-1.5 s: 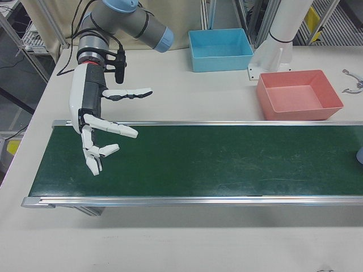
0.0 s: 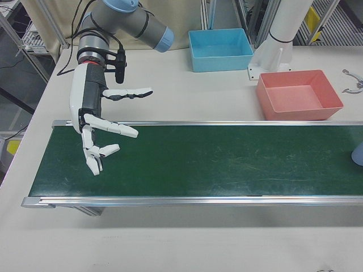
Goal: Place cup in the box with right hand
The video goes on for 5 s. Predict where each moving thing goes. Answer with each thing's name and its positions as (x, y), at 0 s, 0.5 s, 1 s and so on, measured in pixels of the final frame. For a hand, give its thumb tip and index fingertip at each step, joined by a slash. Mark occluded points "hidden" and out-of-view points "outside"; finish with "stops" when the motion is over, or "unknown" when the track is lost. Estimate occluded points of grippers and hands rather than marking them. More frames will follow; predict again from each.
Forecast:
blue plastic cup: (360, 154) (359, 153) (358, 153) (358, 152) (357, 152) (357, 151) (356, 151) (355, 150) stops
five-fingered robot hand: (151, 91)/(137, 135) (151, 91)/(137, 135) (151, 91)/(137, 135) (151, 91)/(136, 135) (151, 90)/(136, 134) (151, 91)/(136, 135) (151, 92)/(136, 135) (151, 94)/(136, 139) (152, 96)/(135, 143) (152, 96)/(134, 146) (150, 96)/(131, 148)

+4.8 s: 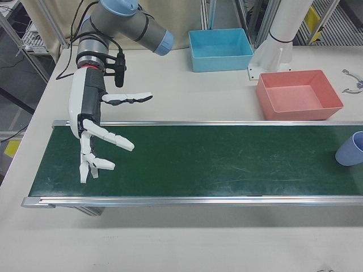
blue plastic cup: (353, 150) (352, 149) (351, 149) (350, 149) (349, 149) (348, 148) (346, 148) (344, 148) (343, 148) (342, 148) (340, 148)
five-fingered robot hand: (151, 96)/(133, 148) (148, 96)/(127, 149) (144, 95)/(122, 149) (141, 92)/(118, 146) (140, 86)/(120, 138) (142, 87)/(123, 138) (139, 94)/(120, 146) (137, 101)/(118, 155) (138, 109)/(119, 166) (140, 115)/(121, 173) (147, 114)/(130, 170)

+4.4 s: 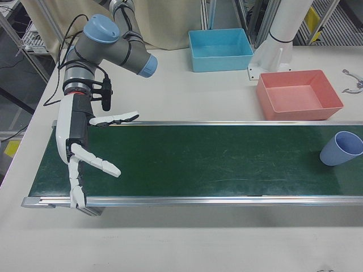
blue plastic cup: (342, 148) (340, 148) (339, 148) (337, 148) (335, 148) (333, 148) (331, 148) (329, 148) (327, 148) (325, 148) (323, 148)
five-fingered robot hand: (138, 115)/(119, 174) (145, 115)/(127, 171) (152, 114)/(136, 169) (161, 115)/(149, 168) (172, 116)/(163, 169) (183, 117)/(178, 169) (210, 122)/(210, 171) (243, 127)/(248, 172) (270, 133)/(276, 170) (250, 126)/(253, 168) (228, 119)/(227, 167)

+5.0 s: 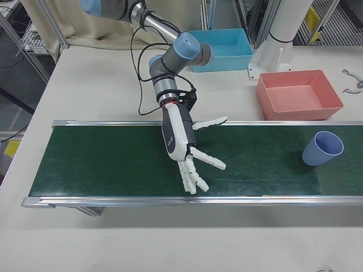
blue plastic cup: (323, 148) (321, 148) (319, 148) (317, 148) (315, 148) (314, 148) (312, 148) (310, 148) (308, 148) (306, 148) (304, 148)
five-fingered robot hand: (226, 118)/(225, 167) (222, 116)/(219, 166) (220, 114)/(216, 164) (220, 113)/(217, 163) (220, 113)/(217, 163) (220, 113)/(217, 162) (220, 112)/(218, 162) (220, 112)/(218, 161) (224, 110)/(223, 159) (227, 111)/(227, 159) (230, 118)/(229, 166)

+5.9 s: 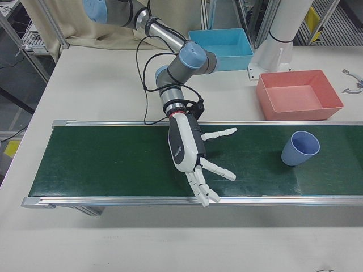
blue plastic cup: (301, 148) (299, 148) (297, 148) (295, 148) (293, 148) (291, 148) (289, 148) (288, 148) (286, 148) (284, 148) (283, 148)
five-fingered robot hand: (236, 129)/(234, 178) (244, 129)/(245, 178) (250, 129)/(253, 179) (252, 130)/(256, 180) (261, 128)/(267, 176) (270, 126)/(278, 172) (273, 126)/(282, 171) (274, 127)/(283, 172) (276, 128)/(285, 172) (279, 128)/(288, 172) (279, 128)/(288, 171)

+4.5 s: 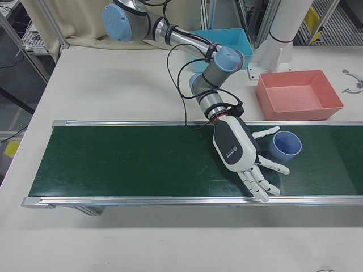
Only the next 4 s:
blue plastic cup: (284, 148) (283, 148) (281, 148) (280, 149) (279, 149) (281, 149) (288, 142) (299, 122) (312, 84)
five-fingered robot hand: (279, 128)/(288, 172) (279, 128)/(288, 171) (280, 129)/(288, 170) (280, 129)/(289, 169) (281, 131)/(290, 168) (281, 133)/(293, 166) (285, 127)/(303, 159) (295, 107)/(317, 136) (308, 72)/(332, 95)

